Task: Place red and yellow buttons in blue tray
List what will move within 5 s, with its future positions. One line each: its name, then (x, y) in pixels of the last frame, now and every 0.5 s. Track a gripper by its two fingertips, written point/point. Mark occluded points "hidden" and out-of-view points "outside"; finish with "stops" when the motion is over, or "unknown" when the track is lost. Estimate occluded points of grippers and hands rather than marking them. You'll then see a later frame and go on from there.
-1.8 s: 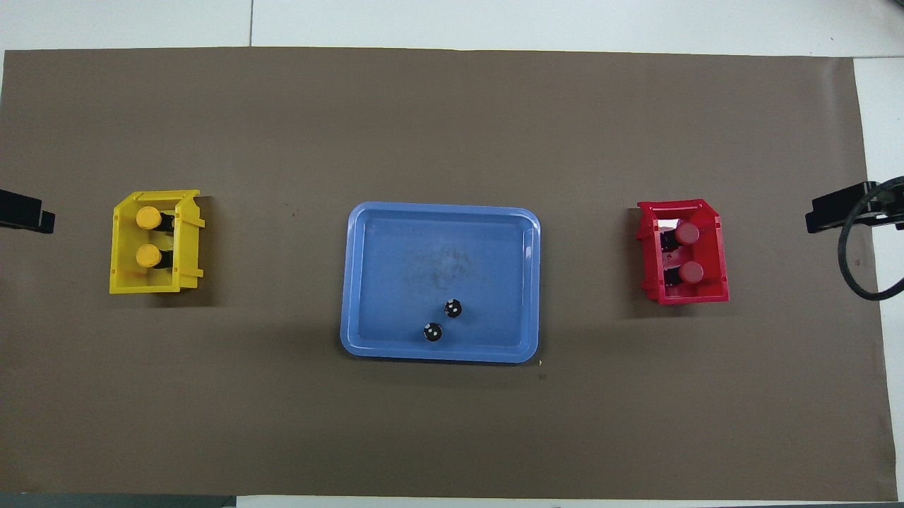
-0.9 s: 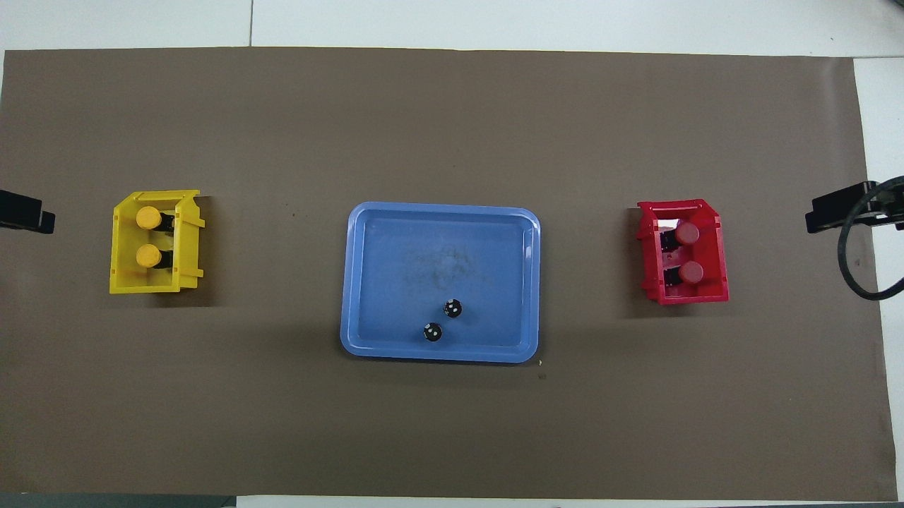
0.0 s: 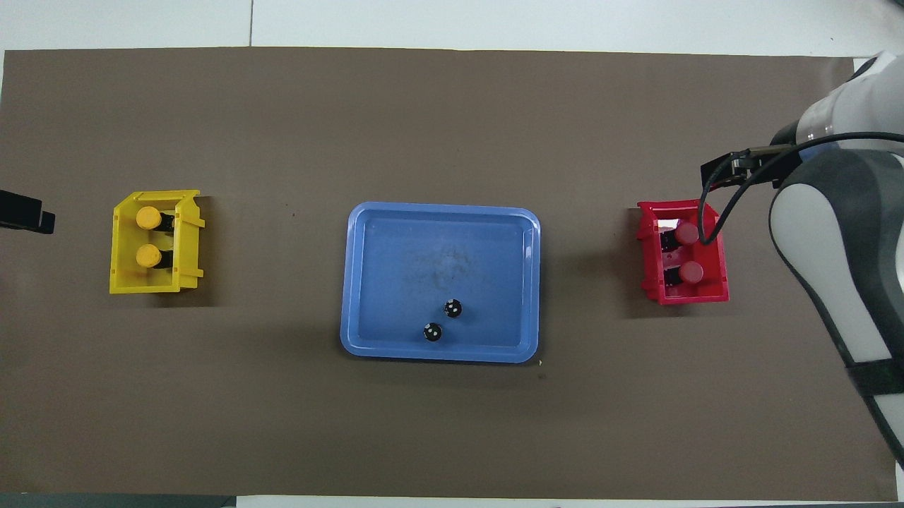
red push button: (682, 234) (682, 234) (682, 234) hidden hidden (709, 210) (583, 192) hidden hidden hidden (444, 247)
robot's left gripper: (42, 222)/outside (42, 222)/outside (43, 211)/outside (67, 198)/outside (66, 195)/outside (84, 171)/(7, 169) (151, 167)/(100, 166) (150, 181)/(109, 183) (157, 197)/(118, 200) (162, 207)/(124, 210) (166, 213)/(130, 216)
robot's right gripper: (773, 180)/(708, 183) (726, 200)/(677, 202) (713, 214)/(671, 215) (701, 225)/(665, 226) (692, 231)/(669, 232) (728, 206)/(702, 208) (570, 195)/(544, 192) (466, 234)/(442, 230) (465, 240)/(443, 237) (477, 241)/(435, 235) (607, 196)/(555, 194)

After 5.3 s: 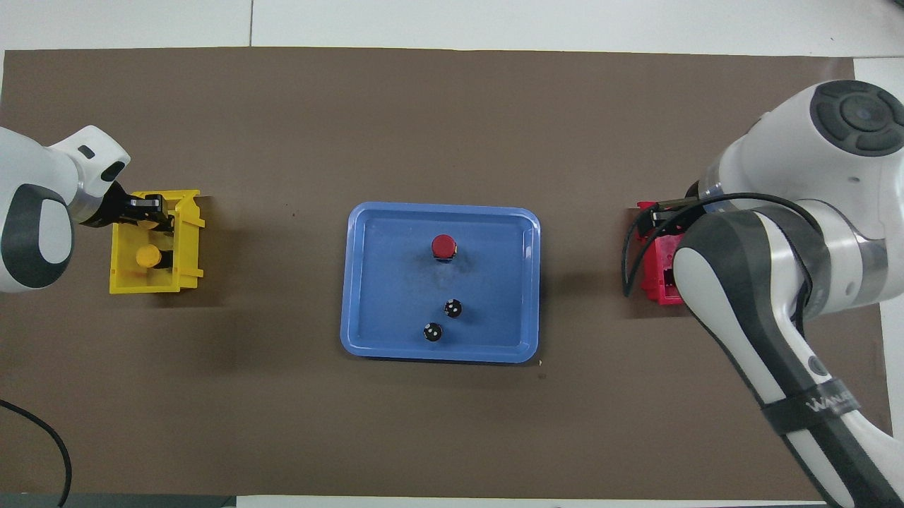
red push button: (686, 272) (686, 272) (686, 272) (686, 272) (695, 266) hidden hidden hidden (494, 247) stops
yellow push button: (153, 219) (161, 204) (244, 197) (387, 234) hidden (403, 247) stops
robot's left gripper: (160, 215)/(137, 217) (125, 187)/(99, 189) (267, 185)/(240, 188) (391, 229)/(367, 232) (411, 244)/(389, 247) (415, 241)/(386, 245) (334, 205)/(273, 214) (137, 190)/(72, 194) (142, 213)/(98, 216) (161, 237)/(121, 239) (160, 247)/(138, 248)
robot's right gripper: (698, 227)/(648, 231) (716, 254)/(675, 261) (714, 264)/(678, 271) (705, 272)/(678, 277) (708, 267)/(685, 272) (682, 229)/(656, 234) (550, 230)/(525, 231) (509, 246)/(486, 246) (551, 227)/(497, 225) (731, 205)/(658, 200) (871, 212)/(784, 206)

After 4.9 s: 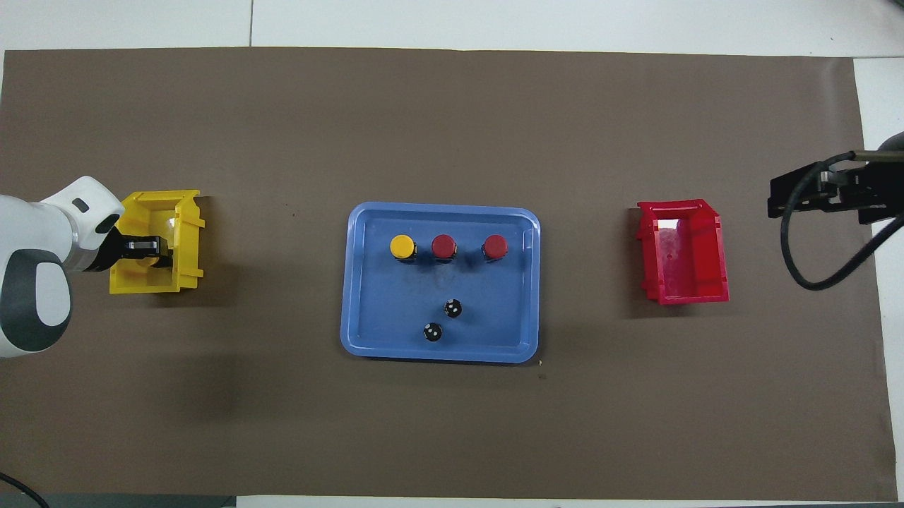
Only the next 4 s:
yellow push button: (153, 257) (140, 236) (301, 234) (366, 255) stops
robot's left gripper: (161, 248)/(138, 250) (140, 220)/(114, 221) (306, 219)/(281, 223) (372, 244)/(349, 248) (377, 246)/(346, 252) (375, 224)/(319, 236) (269, 199)/(202, 203) (125, 213)/(49, 218) (65, 221)/outside
robot's right gripper: (859, 213)/(774, 207) (886, 213)/(800, 204) (880, 213)/(795, 208) stops

